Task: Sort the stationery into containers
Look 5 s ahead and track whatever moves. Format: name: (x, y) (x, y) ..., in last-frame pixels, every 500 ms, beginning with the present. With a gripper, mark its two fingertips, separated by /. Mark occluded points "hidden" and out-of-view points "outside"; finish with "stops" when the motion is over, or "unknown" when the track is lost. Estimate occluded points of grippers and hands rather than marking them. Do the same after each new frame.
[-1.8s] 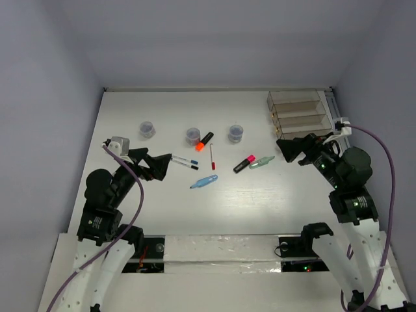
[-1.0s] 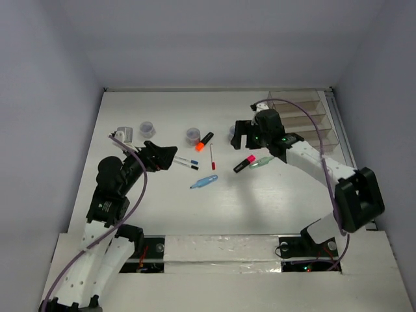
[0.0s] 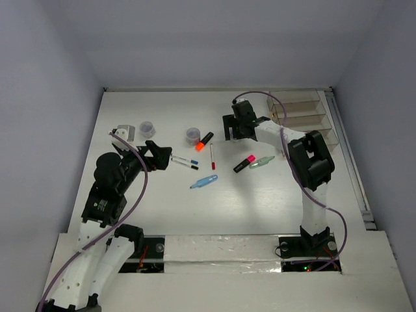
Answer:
small clear jar of paper clips: (235, 134) (235, 134) hidden (303, 93) (307, 97) (312, 104) (314, 109) stops
robot's left gripper: (149, 147)/(171, 148) (150, 147)/(172, 149) (150, 147)/(172, 149) (152, 148)/(174, 149) (154, 149)/(176, 149) (155, 149)/(177, 150) (156, 149)/(177, 150) (159, 151)/(180, 151) (183, 129)/(205, 128) (180, 134)/(201, 134) (186, 133)/(201, 133)
robot's right gripper: (228, 136)/(245, 133) (230, 133)/(244, 130) (235, 123)/(247, 121) (290, 78)/(303, 81) (304, 98)/(317, 102) (315, 99)/(327, 104) (311, 106)/(325, 111) (306, 95)/(323, 105) (275, 125)/(290, 130) (273, 143)/(287, 144) (271, 146)/(285, 147)

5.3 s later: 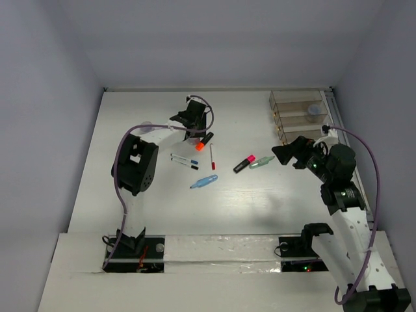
small clear jar of paper clips: (193, 136) hidden (280, 98) (282, 107) hidden (237, 127) (235, 129) (235, 129) (242, 124) (268, 114) (310, 106)
robot's left gripper: (188, 132)/(200, 133) (241, 69)/(254, 69) (272, 102)/(282, 103) (259, 105)/(270, 107) (235, 113)/(246, 116) (226, 124)/(244, 128) (189, 94)/(210, 91) (139, 116)/(158, 105) (130, 123)/(151, 116) (134, 128)/(155, 121) (138, 129)/(157, 123)
robot's right gripper: (272, 148)/(287, 149) (295, 130)/(314, 132) (294, 128)/(311, 131) (279, 131)/(296, 136) (271, 133)/(275, 134) (254, 138)/(265, 140) (239, 131)/(255, 132) (227, 128)/(243, 126) (232, 126)/(244, 124) (272, 100)/(285, 102) (302, 103)/(314, 108)

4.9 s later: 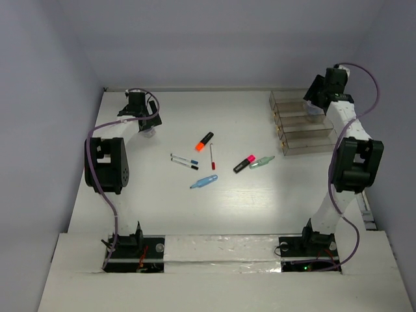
small clear jar of paper clips: (312, 105) (305, 107) (303, 109) (302, 111) (301, 112) (301, 113) (301, 113) (301, 113) (301, 113) hidden (301, 113)
small clear jar of paper clips: (147, 129) (147, 129) (147, 129) (149, 129) (152, 129) (157, 129) hidden (251, 121) (259, 118) (245, 124) (239, 131)
robot's left gripper: (137, 129)/(156, 123) (139, 129)/(158, 123) (139, 130)/(158, 123) (140, 129)/(159, 123) (143, 129)/(155, 125) (162, 126)/(173, 124) (232, 112)/(244, 113) (246, 116)/(257, 116) (253, 115)/(262, 114) (240, 122)/(248, 123) (236, 128)/(244, 130)
robot's right gripper: (308, 96)/(320, 102) (301, 100)/(312, 105) (299, 99)/(310, 105) (298, 101)/(315, 109) (296, 88)/(314, 97) (287, 108)/(304, 117) (279, 122)/(295, 129) (261, 127)/(274, 130) (257, 128)/(269, 125) (241, 141)/(250, 130) (235, 146)/(247, 135)

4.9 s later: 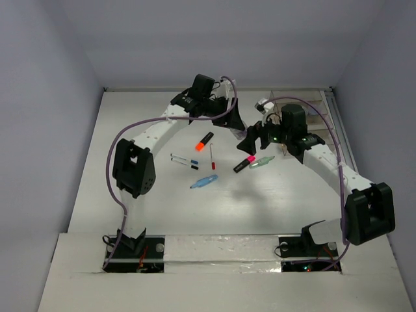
small clear jar of paper clips: (239, 131) (237, 133) (237, 133) (237, 135) hidden hidden hidden hidden (285, 114) stops
robot's left gripper: (237, 128)/(245, 129) (239, 133)/(246, 135) (238, 134)/(246, 136) (235, 133)/(246, 136) (193, 113)/(211, 114) (166, 140)/(188, 145) (163, 142)/(185, 147) (162, 141)/(184, 147) (161, 141)/(184, 147) (160, 141)/(183, 147) (154, 140)/(178, 143)
robot's right gripper: (236, 146)/(247, 134) (232, 144)/(245, 131) (231, 142)/(243, 130) (232, 142)/(241, 134) (239, 131)/(251, 126) (285, 105)/(297, 109) (284, 100)/(296, 105) (285, 103)/(297, 107) (282, 103)/(298, 109) (282, 99)/(283, 99) (209, 134)/(226, 131)

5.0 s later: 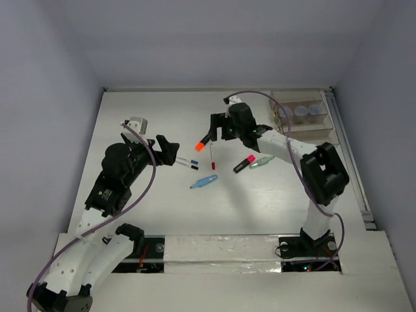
black highlighter with orange cap: (205, 141) (205, 141) (201, 141) (205, 139) (247, 118) (288, 96) (296, 92) (302, 90) (297, 99) (293, 99) (293, 99)
robot's right gripper: (210, 132)/(227, 129) (196, 140)/(213, 138) (189, 139)/(202, 136) (193, 137)/(198, 136) (239, 85)/(244, 86) (291, 86)/(294, 89) (300, 87)/(302, 90) (309, 84)/(310, 88) (308, 83)/(312, 95) (294, 91)/(294, 91) (235, 138)/(248, 140)

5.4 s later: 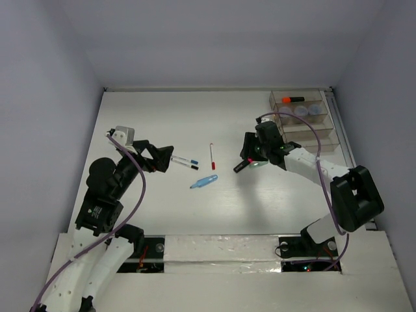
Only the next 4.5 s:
black highlighter with pink cap: (244, 164) (242, 163) (240, 163) (251, 148) (268, 128) (285, 108) (289, 101) stops
robot's right gripper: (241, 154)/(252, 155) (241, 161)/(252, 162) (235, 160)/(246, 161) (235, 159)/(239, 159) (246, 131)/(251, 132) (293, 91)/(295, 95) (294, 94)/(294, 98) (298, 86)/(299, 90) (296, 81)/(299, 96) (247, 104)/(247, 104)

